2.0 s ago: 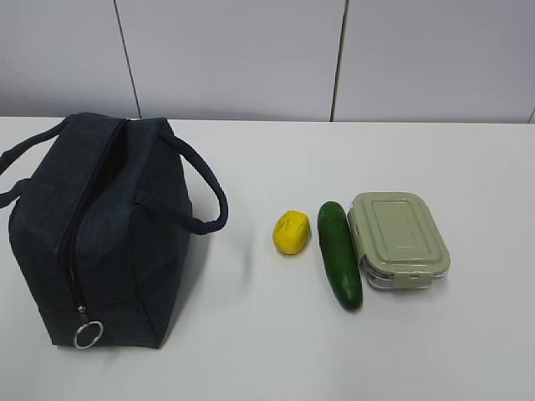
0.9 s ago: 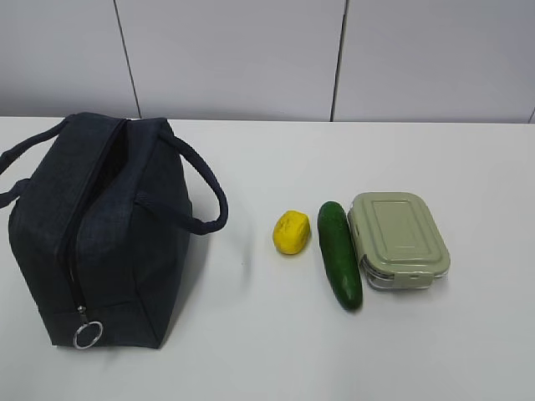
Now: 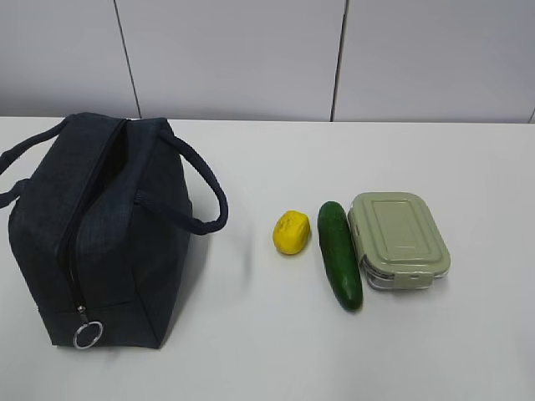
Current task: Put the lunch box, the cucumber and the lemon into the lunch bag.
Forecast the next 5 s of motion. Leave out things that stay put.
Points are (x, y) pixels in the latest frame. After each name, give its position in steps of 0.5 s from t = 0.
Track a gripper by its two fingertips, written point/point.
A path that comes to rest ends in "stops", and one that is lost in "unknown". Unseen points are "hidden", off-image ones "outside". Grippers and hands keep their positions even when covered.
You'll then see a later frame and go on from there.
lunch box with pale green lid: (399, 240) (399, 240) (399, 240) (399, 240) (399, 240) (399, 240) (399, 240) (397, 240) (393, 240) (390, 241) (385, 242)
green cucumber: (339, 255) (339, 255) (339, 255) (339, 255) (339, 255) (339, 255) (339, 255) (338, 255) (334, 255) (329, 256) (325, 256)
robot's right gripper: outside (526, 314)/outside (460, 214)/(481, 218) (492, 194)/(507, 207) (479, 205)/(492, 217) (458, 220)/(470, 234) (449, 212)/(466, 233) (432, 214)/(450, 236) (409, 228)/(427, 249) (396, 231)/(412, 251) (399, 235)/(408, 249)

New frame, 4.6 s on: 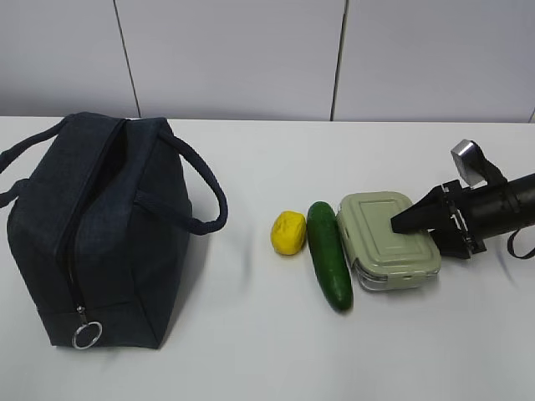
dark navy lunch bag: (102, 230) (102, 230) (102, 230) (102, 230) (102, 230) (101, 230) (94, 224) (80, 209) (73, 213) (80, 215) (94, 214)
lunch box with pale green lid: (389, 241) (384, 242) (380, 243) (380, 243) (380, 243) (379, 243) (378, 241) (379, 234) (382, 212) (358, 186) (314, 163)
robot's left gripper: outside outside outside outside outside/(26, 198) (33, 205)/(63, 199) (40, 193)/(41, 193) (19, 164)/(21, 164) (12, 169)/(14, 169) stops
robot's right gripper: (397, 233)/(411, 252) (399, 235)/(408, 249) (399, 235)/(408, 249) (399, 234)/(408, 248) (398, 234)/(408, 248) (398, 234)/(408, 249) (398, 232)/(407, 246) (396, 226)/(405, 241) (401, 204)/(412, 217) (372, 183)/(383, 197) (313, 142)/(324, 156)

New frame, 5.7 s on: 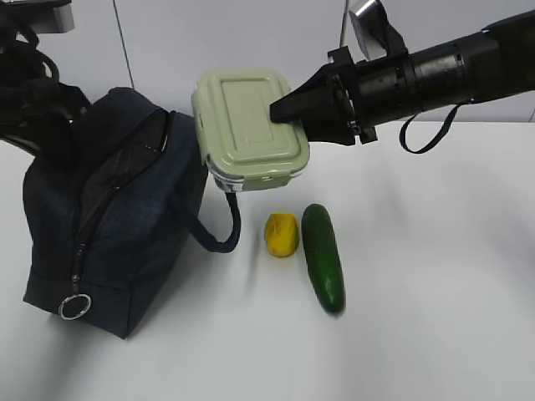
dark navy lunch bag: (115, 212) (123, 213) (145, 211) (149, 214) (149, 216) (141, 215) (138, 216) (137, 218) (125, 220) (114, 221) (112, 222)
lunch box with pale green lid: (250, 129) (225, 117) (205, 114) (210, 145) (223, 175) (217, 201) (188, 198) (158, 197) (133, 208) (115, 213) (111, 215)
robot's left gripper: (75, 164)/(77, 164) (85, 167)/(87, 167) (122, 155)/(124, 155) (134, 152)/(136, 152) (134, 150)/(136, 150) (135, 150)/(137, 149) (138, 149)/(139, 149) (150, 157)/(151, 156) (154, 154)/(156, 154) stops
robot's right gripper: (271, 117)/(283, 133) (243, 99)/(255, 118) (231, 96)/(243, 115) (232, 130)/(245, 145) (245, 162)/(259, 172) (240, 187)/(254, 197) (202, 177)/(216, 191) (171, 182)/(188, 194) (148, 185)/(167, 196) (123, 203)/(141, 215) (117, 202)/(136, 216)

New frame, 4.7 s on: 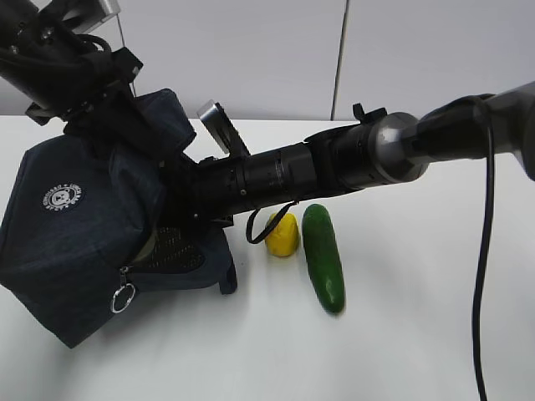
dark navy lunch bag: (111, 221) (112, 223) (114, 225) (119, 229) (124, 231) (127, 232) (122, 226) (121, 226) (117, 226) (110, 223) (109, 223)
lunch box with pale green lid: (110, 214) (112, 216) (115, 219) (120, 224) (125, 229) (129, 235) (127, 237) (127, 237) (126, 237) (121, 236) (121, 236)
robot's left gripper: (156, 153)/(158, 153) (157, 153)/(158, 153) (157, 153)/(159, 153) (155, 156)/(157, 156) (155, 164)/(156, 164) (160, 173)/(161, 173) (158, 174)/(160, 174) (158, 175)/(159, 175) (144, 172)/(146, 172) (115, 167)/(117, 167) (114, 168)/(116, 168)
robot's right gripper: (122, 201)/(141, 214) (117, 208)/(136, 221) (120, 216)/(139, 227) (125, 220)/(145, 230) (130, 226)/(151, 234) (138, 231)/(160, 238) (131, 233)/(158, 242) (185, 191)/(208, 203) (252, 178)/(278, 186) (308, 213)/(337, 213) (315, 240)/(346, 238)

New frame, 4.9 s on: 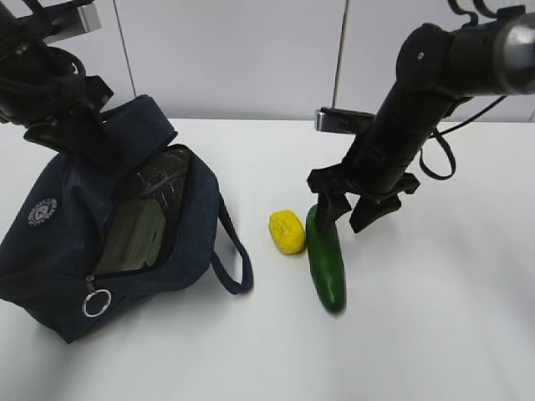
green cucumber: (325, 258) (324, 259) (329, 256) (293, 200) (246, 186) (193, 202) (155, 198) (127, 216) hidden hidden hidden
robot's right gripper: (319, 232)/(349, 231) (303, 262)/(333, 261) (313, 258)/(334, 256) (293, 190)/(313, 190) (228, 157)/(246, 165) (166, 195)/(185, 204) (117, 182)/(134, 194) (106, 177)/(132, 196) (151, 182)/(176, 200) (252, 182)/(280, 186) (282, 217)/(314, 206)

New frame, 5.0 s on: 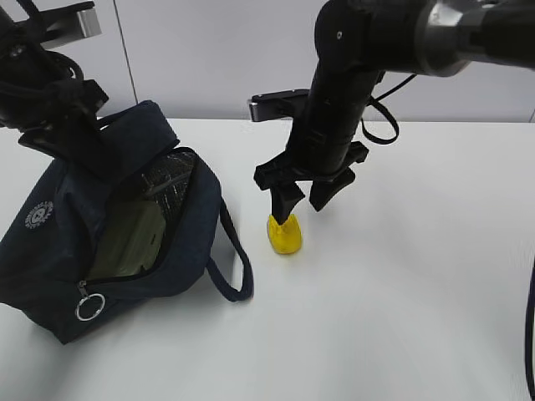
yellow lemon: (284, 231) (283, 231) (281, 230) (276, 194) (238, 174) (180, 166) (160, 182) (167, 203) (172, 219) (173, 218) (167, 213)
robot's right gripper: (279, 219)/(311, 208) (269, 230)/(301, 221) (276, 237)/(293, 232) (278, 200)/(294, 196) (227, 171)/(242, 174) (169, 167)/(183, 174) (147, 164)/(174, 180) (160, 168)/(188, 182) (201, 187)/(229, 195) (194, 204)/(221, 215) (194, 209)/(195, 209)

